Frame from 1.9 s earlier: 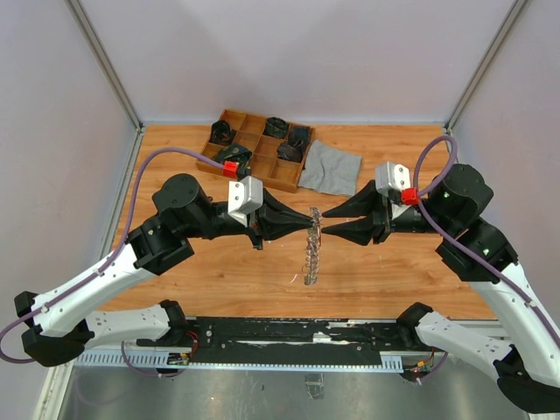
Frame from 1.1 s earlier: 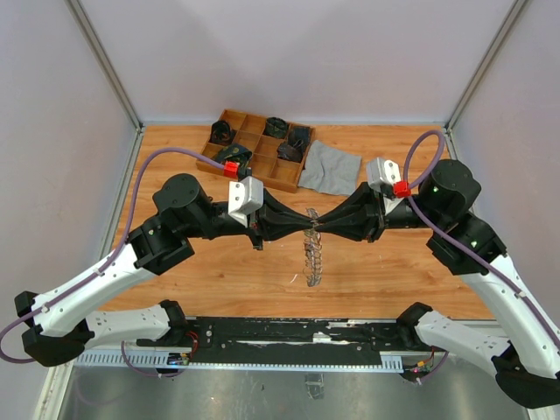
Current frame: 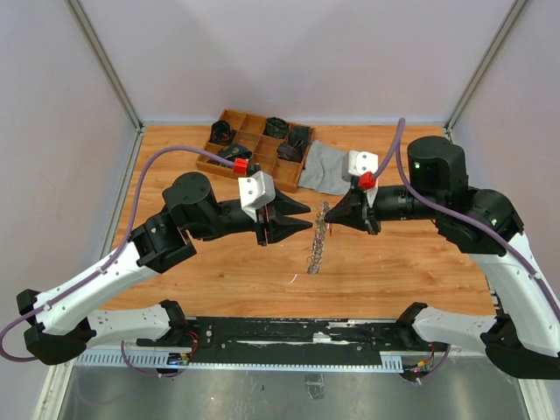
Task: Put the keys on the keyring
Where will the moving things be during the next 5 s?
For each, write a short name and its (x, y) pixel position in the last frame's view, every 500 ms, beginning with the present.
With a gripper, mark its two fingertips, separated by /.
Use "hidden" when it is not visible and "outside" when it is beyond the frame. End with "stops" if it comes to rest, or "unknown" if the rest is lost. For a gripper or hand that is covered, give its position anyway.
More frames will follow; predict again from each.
large keyring with wire loops: (319, 238) (317, 252) (312, 256) (315, 256) (311, 255) (306, 248) stops
red-headed key: (331, 229) (333, 241) (327, 244) (323, 244) (321, 243) (316, 235) stops
robot's left gripper: (310, 210)/(313, 223) (310, 217)/(312, 230) (316, 226)/(316, 238) (318, 232)/(318, 235) (316, 230)/(316, 230) (309, 225)/(309, 225) stops
robot's right gripper: (324, 218)/(324, 218) (327, 232)/(327, 231) (322, 236)/(322, 235) (318, 236)/(318, 235) (320, 235)/(320, 228) (324, 232)/(330, 217) (324, 212)/(331, 202) (322, 218)/(323, 213) (318, 223)/(318, 218) (317, 223)/(317, 220) (316, 223)/(316, 222)

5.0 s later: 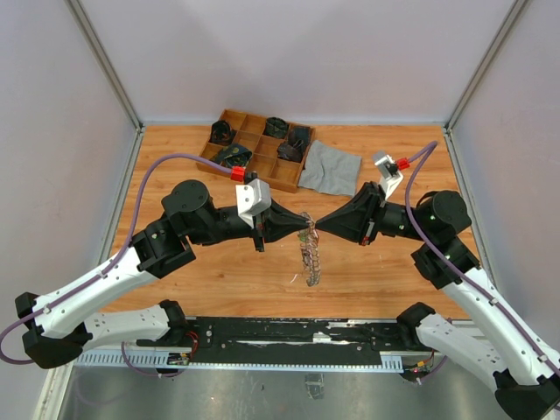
large keyring with wire loops: (309, 249) (306, 247) (307, 247) (307, 247) (308, 247) (309, 248) (310, 249) (309, 251) (314, 249) (324, 251) (322, 254)
red-headed key: (317, 236) (316, 237) (315, 237) (316, 236) (316, 236) (317, 238) (318, 241) (318, 242) (324, 239) (335, 245) (334, 246)
robot's left gripper: (309, 223)/(309, 223) (309, 224)/(309, 224) (309, 223)/(309, 223) (310, 220)/(310, 220) (311, 222)/(311, 222) (312, 223)/(312, 223) (313, 224)/(313, 224) (313, 224)/(313, 224) (309, 218)/(309, 225) (312, 219)/(313, 228) (312, 219)/(314, 234)
robot's right gripper: (316, 223)/(316, 223) (317, 226)/(317, 225) (315, 225)/(315, 224) (323, 222)/(324, 217) (321, 224)/(322, 215) (319, 227)/(318, 218) (314, 228)/(314, 222) (313, 226)/(313, 225) (319, 224)/(319, 223) (329, 230)/(329, 229) (327, 236)/(327, 235)

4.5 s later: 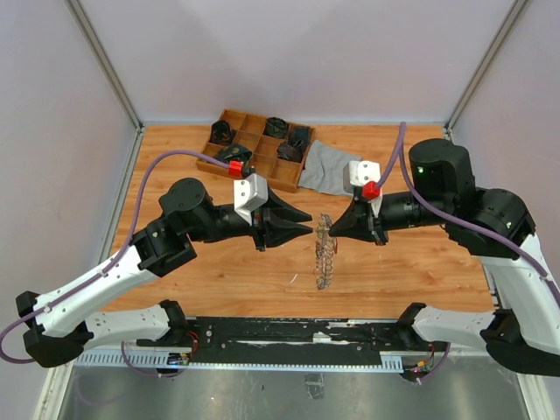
large keyring with wire loops: (325, 251) (321, 255) (318, 258) (317, 256) (316, 256) (316, 251) (311, 240) (306, 245) (306, 240) (306, 236) (306, 236)
red-headed key: (336, 245) (334, 246) (331, 247) (331, 245) (329, 244) (326, 240) (320, 229) (318, 230) (317, 227) stops
robot's left gripper: (312, 219)/(313, 229) (312, 220)/(314, 234) (315, 221)/(317, 237) (320, 228)/(321, 234) (321, 231)/(321, 234) (318, 226)/(318, 226) (313, 219)/(313, 219) (308, 216)/(308, 216) (307, 211)/(307, 211) stops
robot's right gripper: (329, 231)/(329, 231) (327, 236)/(327, 236) (325, 235)/(325, 235) (323, 236)/(323, 235) (322, 235)/(322, 234) (320, 236)/(321, 224) (339, 215)/(344, 207) (329, 200)/(333, 195) (329, 208)/(331, 200) (318, 212)/(318, 204) (313, 212)/(313, 209)

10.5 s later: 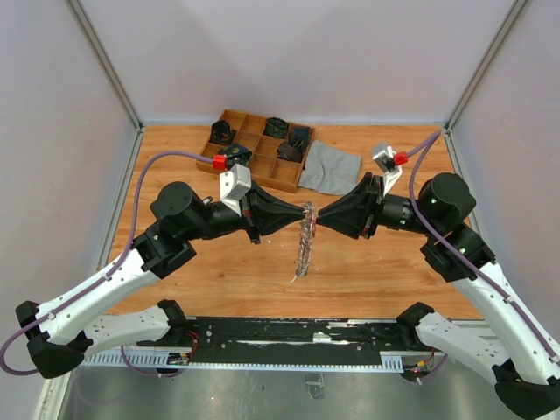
large keyring with wire loops: (305, 239) (305, 238) (305, 238) (303, 241) (309, 236) (317, 239) (318, 249) (317, 255) (318, 256) (316, 255) (315, 252)
red-headed key: (313, 227) (315, 228) (314, 229) (312, 230) (319, 227) (332, 228) (334, 239) (332, 245) (329, 246) (326, 242) (321, 236)
robot's left gripper: (305, 213)/(305, 213) (305, 212)/(305, 212) (305, 212)/(305, 212) (305, 212)/(305, 212) (301, 207)/(303, 215) (302, 207)/(304, 222) (308, 213)/(310, 225) (318, 228)/(319, 236) (318, 230)/(319, 236) (319, 234)/(319, 234) (315, 230)/(315, 230)
robot's right gripper: (317, 219)/(318, 213) (316, 209)/(317, 201) (311, 214)/(311, 209) (306, 215)/(306, 215) (311, 214)/(312, 213) (326, 213)/(326, 213) (328, 229)/(328, 228) (323, 237)/(323, 237) (321, 236)/(321, 236) (320, 238)/(320, 233) (333, 236)/(336, 226)

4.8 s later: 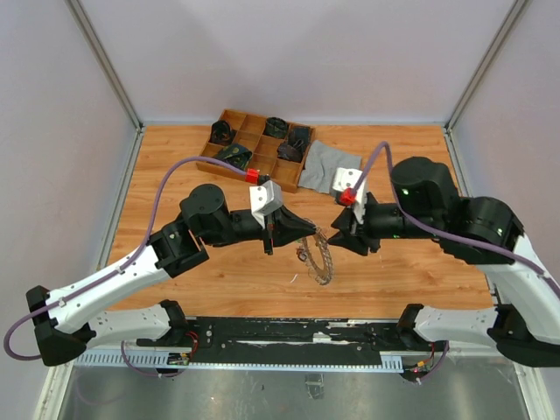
robot's right gripper: (327, 241)/(330, 228) (321, 235)/(326, 225) (323, 224)/(324, 217) (321, 230)/(323, 222) (320, 231)/(321, 228) (321, 230)/(321, 230) (323, 228)/(323, 227) (323, 228)/(323, 227) (321, 230)/(321, 230) stops

